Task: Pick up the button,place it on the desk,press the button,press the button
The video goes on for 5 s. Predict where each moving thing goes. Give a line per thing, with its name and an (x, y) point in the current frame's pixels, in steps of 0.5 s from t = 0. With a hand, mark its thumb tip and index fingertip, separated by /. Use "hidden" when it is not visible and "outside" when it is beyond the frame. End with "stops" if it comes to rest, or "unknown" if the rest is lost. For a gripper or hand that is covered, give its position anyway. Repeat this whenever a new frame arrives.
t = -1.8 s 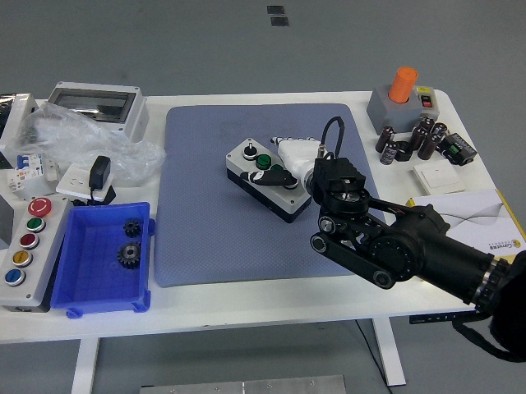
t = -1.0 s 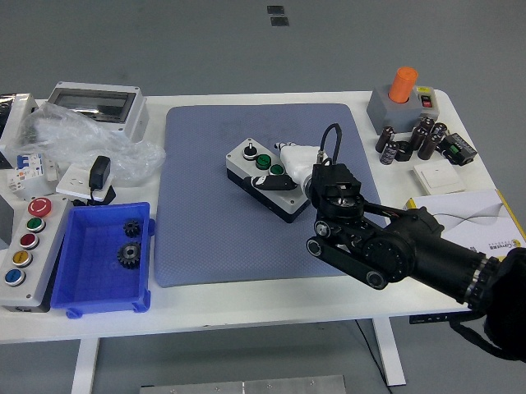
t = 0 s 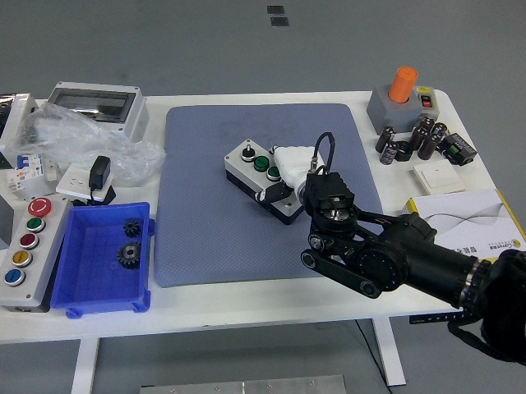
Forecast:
grey button box: (267, 181) (264, 183) (257, 180) (248, 204) (246, 209) (247, 209) (247, 209) (247, 209) (247, 209) (247, 211) (244, 203)
white and black robot hand: (256, 198)/(270, 151) (254, 199)/(268, 153) (249, 195)/(258, 148) (241, 216)/(246, 173) (238, 211)/(246, 181) (246, 200)/(234, 154) (234, 215)/(238, 166) (240, 224)/(254, 177) (241, 228)/(253, 178) (260, 236)/(259, 184) (258, 227)/(256, 175)

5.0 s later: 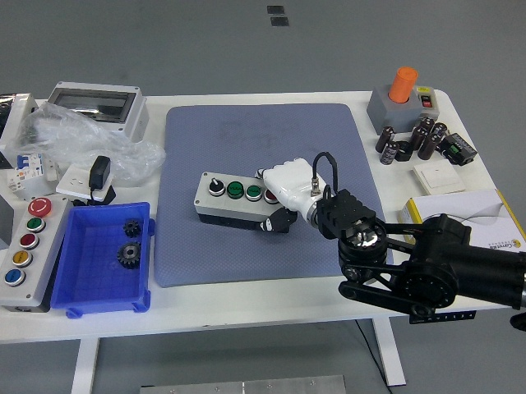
grey button box: (244, 203) (247, 204) (251, 201) (255, 204) (256, 205) (256, 205) stops
white and black robot hand: (258, 227)/(256, 175) (265, 223)/(254, 175) (270, 221)/(258, 173) (276, 220)/(260, 174) (277, 221)/(258, 173) (274, 224)/(262, 173) (271, 227)/(265, 178) (275, 212)/(276, 159) (283, 227)/(283, 171) (299, 229)/(277, 184) (292, 213)/(268, 190)

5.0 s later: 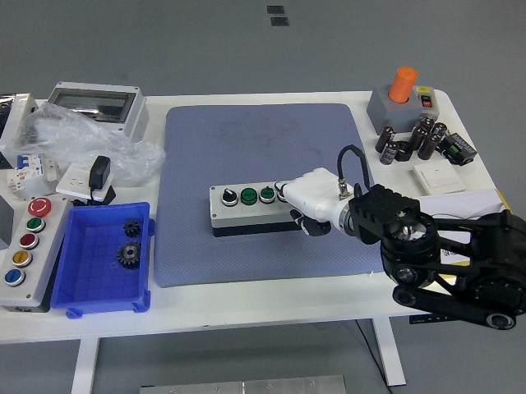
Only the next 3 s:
white and black robot hand: (292, 213)/(268, 190) (284, 204)/(261, 175) (279, 189)/(258, 154) (294, 157)/(281, 119) (370, 143)/(337, 114) (430, 120)/(382, 125) (439, 119)/(383, 118)

